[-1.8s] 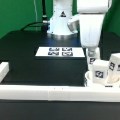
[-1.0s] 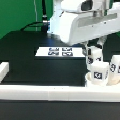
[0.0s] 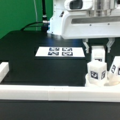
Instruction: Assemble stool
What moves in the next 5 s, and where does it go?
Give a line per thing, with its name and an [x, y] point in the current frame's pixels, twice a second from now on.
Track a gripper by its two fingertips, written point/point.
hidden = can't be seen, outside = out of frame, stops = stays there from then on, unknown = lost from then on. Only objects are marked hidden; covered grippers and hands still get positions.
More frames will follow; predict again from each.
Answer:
white stool leg: [98, 60] [99, 60] [100, 60] [101, 60] stops
white stool leg: [97, 75] [95, 74] stops
gripper: [92, 53]/[105, 52] [95, 52]/[107, 53] [96, 51]/[108, 53] [92, 51]/[112, 54] [91, 48]/[114, 50] [91, 47]/[115, 47] [91, 48]/[113, 44] [92, 49]/[109, 44] [99, 50]/[104, 44] [100, 51]/[97, 44] [105, 52]/[92, 45]

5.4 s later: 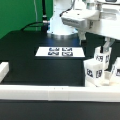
white stool leg: [101, 60] [101, 60] [101, 60] [101, 60] [100, 60] [99, 60] [98, 60] [97, 61] [98, 61] [99, 62] [100, 62]
white stool leg: [94, 73] [94, 73] [94, 73] [93, 73] [92, 72] [89, 71] [87, 71] [84, 71] [85, 71] [85, 72] [86, 71]
white stool leg: [118, 72] [118, 72] [118, 72] [117, 72] [116, 71] [114, 71] [112, 71] [110, 71] [111, 72] [111, 73] [111, 73]
round white stool seat: [103, 82] [103, 82] [103, 82] [102, 82] [101, 81] [99, 81] [97, 81] [95, 81] [95, 81] [96, 82] [97, 82]
gripper: [103, 52]/[86, 46] [109, 53]/[89, 48] [110, 55]/[91, 49] [109, 56]/[91, 50] [104, 56]/[95, 53] [99, 56]/[93, 52] [95, 56]/[93, 52] [93, 56]/[96, 53] [92, 56]/[98, 53] [91, 56]/[100, 54] [93, 56]/[105, 55]

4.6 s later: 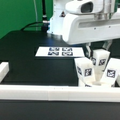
white stool leg: [100, 62] [100, 62] [102, 63] [106, 63] [111, 62] stops
white stool leg: [85, 72] [86, 71] [88, 70] [92, 70] [97, 71] stops
white stool leg: [111, 73] [111, 73] [112, 74] [106, 69] [95, 62] [94, 60] stops
round white stool seat: [97, 82] [98, 82] [100, 81] [101, 80] [101, 79] stops
gripper: [92, 56]/[102, 54] [93, 56]/[105, 55] [97, 56]/[109, 56] [103, 55]/[114, 56] [113, 55]/outside [114, 54]/outside [111, 53]/outside [107, 48]/outside [107, 47]/outside [105, 48]/outside [105, 49]/outside

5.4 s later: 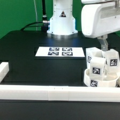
white stool leg: [111, 63] [111, 63] [111, 63] [111, 63] [112, 62] [112, 63] [113, 63] stops
gripper: [109, 50]/outside [113, 52]/[118, 46] [116, 56]/[110, 50] [116, 60]/[108, 53] [113, 58]/[110, 55] [111, 58]/[113, 55] [109, 58]/[117, 56] [109, 58]/[118, 56] [108, 57]/[119, 57] [109, 57]/outside [111, 56]/outside

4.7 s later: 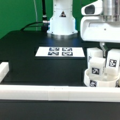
white stool leg: [97, 70] [97, 70] [96, 70] [95, 69] [95, 69] stops
gripper: [110, 56]/outside [111, 56]/outside [113, 56]/[119, 59] [114, 55]/outside [114, 53]/outside [113, 49]/outside [111, 48]/outside [109, 49]/outside [113, 49]/outside [115, 50]/outside [119, 52]/outside

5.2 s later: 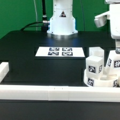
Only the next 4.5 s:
white stool leg: [115, 64] [115, 64] [115, 64] [114, 63] [113, 63] [112, 64] stops
white stool leg: [94, 69] [94, 69] [94, 69] [93, 68] [91, 66] [89, 65] [89, 64] [90, 65] [93, 67] [96, 69]
white stool leg: [97, 60] [97, 60] [97, 60] [98, 60] [100, 59] [102, 59] [102, 59] [102, 59] [97, 60] [95, 60]
gripper: outside outside/[112, 51] [118, 60]/[110, 54] [115, 58]/[112, 55] [111, 58]/[114, 55] [108, 58]/[115, 56] [107, 58]/[117, 56] [105, 58]/[117, 57] [107, 57]/[119, 57] [108, 57]/[119, 59]

